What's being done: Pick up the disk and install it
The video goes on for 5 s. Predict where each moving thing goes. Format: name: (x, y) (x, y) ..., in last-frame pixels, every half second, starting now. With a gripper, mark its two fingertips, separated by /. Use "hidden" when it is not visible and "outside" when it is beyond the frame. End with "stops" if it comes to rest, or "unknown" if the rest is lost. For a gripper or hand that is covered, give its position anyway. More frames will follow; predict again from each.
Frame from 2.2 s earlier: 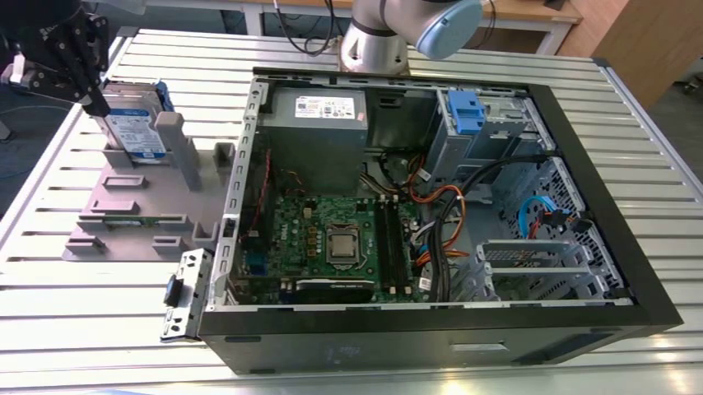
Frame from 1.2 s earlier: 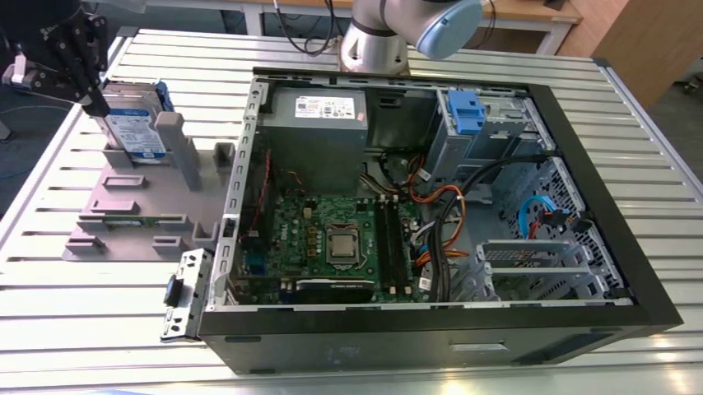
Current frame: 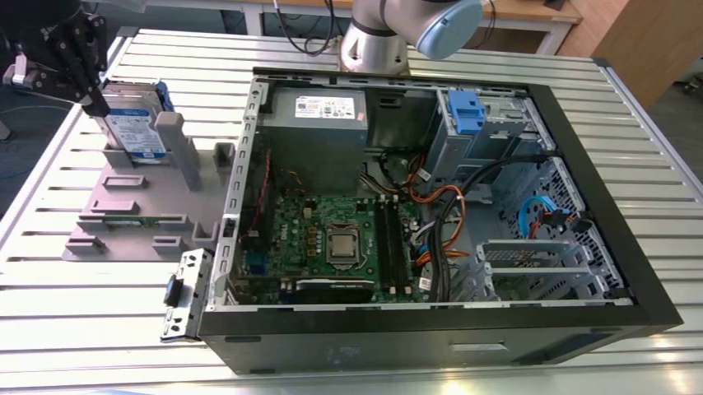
gripper: (101, 114)/(101, 114) (101, 114)/(101, 114) (101, 114)/(101, 114) (105, 109)/(97, 120) (108, 103)/(93, 124) stops

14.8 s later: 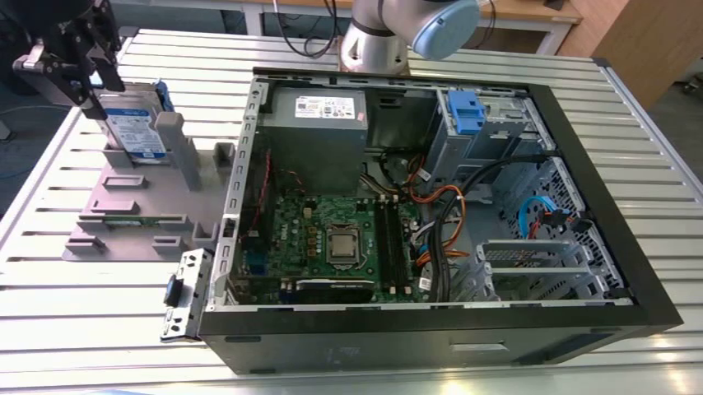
gripper: (117, 91)/(100, 118) (118, 89)/(102, 116) (118, 87)/(103, 114) (121, 82)/(107, 109) (122, 80)/(109, 106) (123, 78)/(111, 103) (123, 75)/(110, 100) (119, 74)/(106, 98) (114, 76)/(102, 100) (116, 81)/(104, 105) (118, 86)/(107, 110)

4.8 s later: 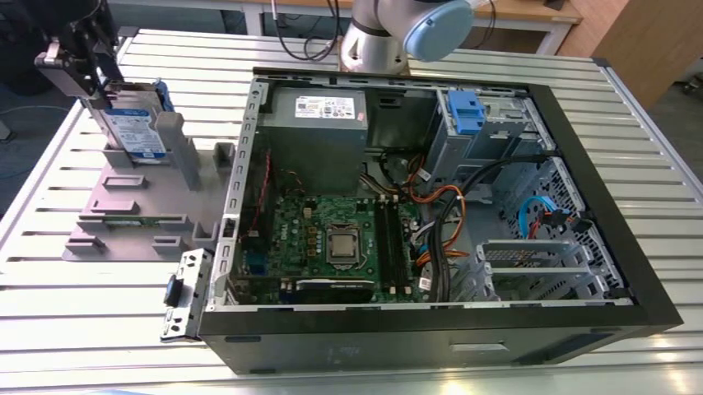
gripper: (118, 84)/(106, 108) (120, 89)/(109, 113) (122, 93)/(111, 117) (122, 95)/(112, 119) stops

